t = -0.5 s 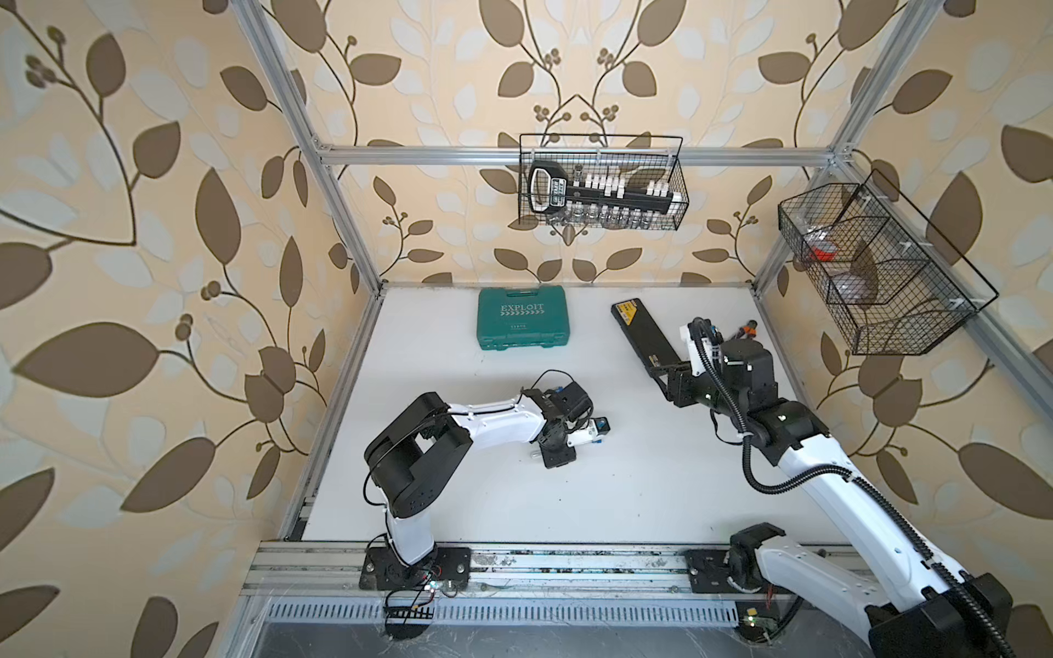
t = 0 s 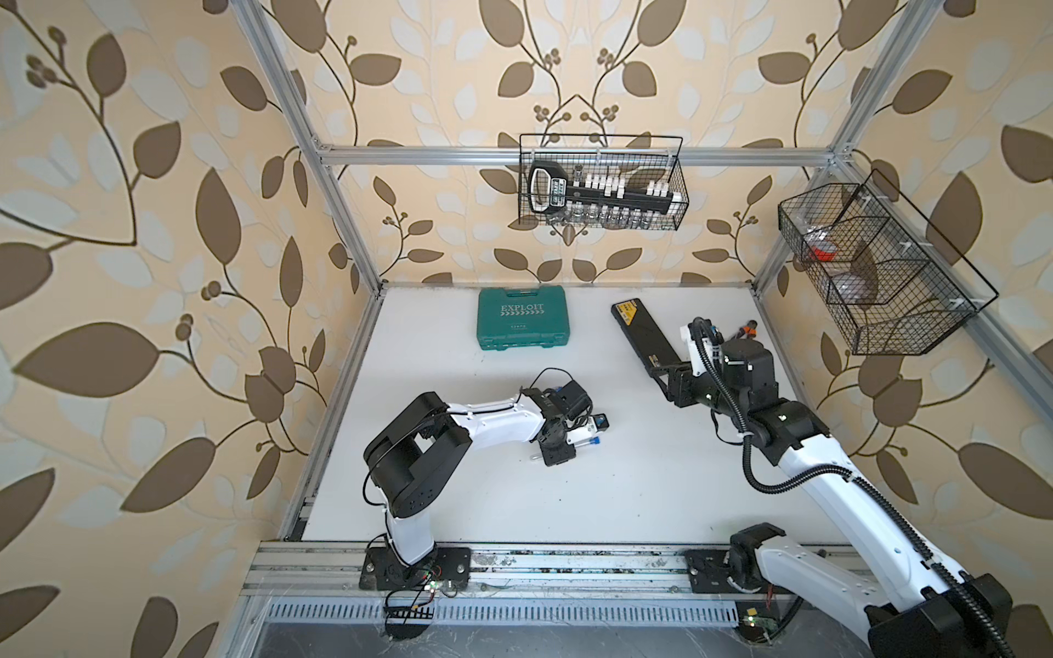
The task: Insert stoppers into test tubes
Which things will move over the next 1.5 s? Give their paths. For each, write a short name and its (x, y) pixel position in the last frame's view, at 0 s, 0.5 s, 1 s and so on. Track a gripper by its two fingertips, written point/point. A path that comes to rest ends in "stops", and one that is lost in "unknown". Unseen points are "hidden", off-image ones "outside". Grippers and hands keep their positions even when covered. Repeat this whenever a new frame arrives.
robot's left gripper: (559, 442)/(563, 456) (556, 400)/(568, 419) (437, 371)/(479, 374) (427, 379)/(467, 380)
robot's right gripper: (652, 371)/(672, 367) (661, 368)/(687, 366) (686, 373)/(726, 376) (691, 378)/(733, 383)

